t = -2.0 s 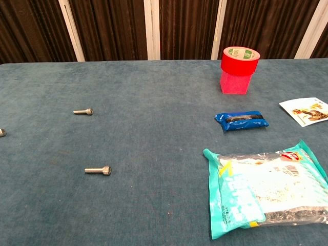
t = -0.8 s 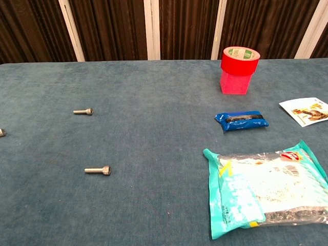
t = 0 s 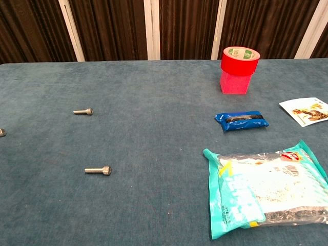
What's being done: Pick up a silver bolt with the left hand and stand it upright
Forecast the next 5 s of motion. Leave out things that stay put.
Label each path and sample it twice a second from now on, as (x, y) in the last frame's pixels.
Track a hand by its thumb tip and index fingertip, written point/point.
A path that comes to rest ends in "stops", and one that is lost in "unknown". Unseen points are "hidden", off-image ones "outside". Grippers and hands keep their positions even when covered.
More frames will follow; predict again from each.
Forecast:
silver bolt: (2, 133) (2, 133) (2, 133) (2, 133) (2, 133) (2, 133) (2, 133) (3, 132) (3, 133) (0, 113) hidden

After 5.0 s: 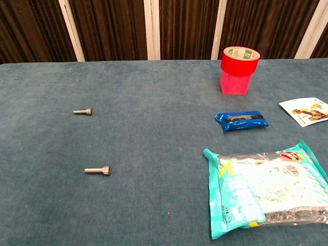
left robot hand: outside outside outside outside outside outside (24, 87)/(36, 59) (54, 105)/(65, 84) (68, 109)/(75, 97) (78, 115)/(83, 103) (79, 116)/(82, 106)

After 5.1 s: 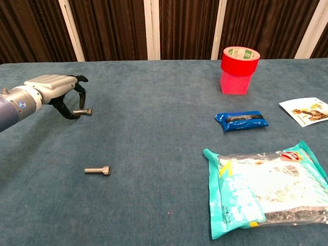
silver bolt: (84, 112) (84, 112) (85, 112) (86, 112) (84, 108) (82, 103) (80, 101) stops
left robot hand: (79, 116)/(81, 107) (75, 115)/(77, 107) (76, 115)/(78, 108) (78, 114)/(80, 109) (76, 108)/(78, 104) (75, 101)/(78, 97) (74, 98)/(77, 94) (73, 99)/(78, 93) (78, 96)/(85, 84) (89, 88)/(100, 64) (46, 112)/(62, 88)

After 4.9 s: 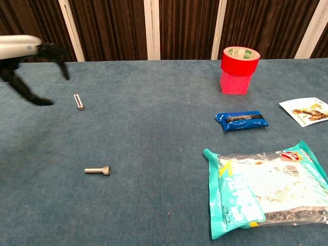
silver bolt: (99, 171) (99, 171) (99, 171) (99, 171) (99, 171) (99, 171) (99, 171) (99, 171) (99, 170) (95, 160) (85, 138)
left robot hand: (52, 103)/(68, 78) (23, 147)/(38, 128) (61, 158)/(72, 143) (78, 169)/(87, 154) (84, 176)/(93, 162) (88, 176)/(95, 165) (88, 175)/(94, 166) (90, 175)/(94, 167) (90, 173)/(94, 166) (87, 158)/(91, 153) (76, 134)/(83, 130)

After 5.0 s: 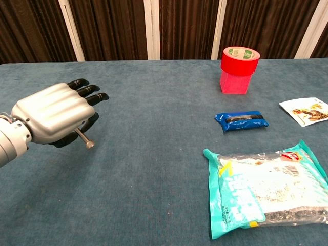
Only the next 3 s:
silver bolt: (85, 138) (84, 133) (91, 138) (93, 139) (95, 138) stops
left robot hand: (76, 134)/(83, 130) (79, 129)/(86, 126) (87, 133)/(93, 130) (89, 135)/(95, 131) (89, 135)/(96, 131) (88, 134)/(110, 130) (91, 103)/(119, 73)

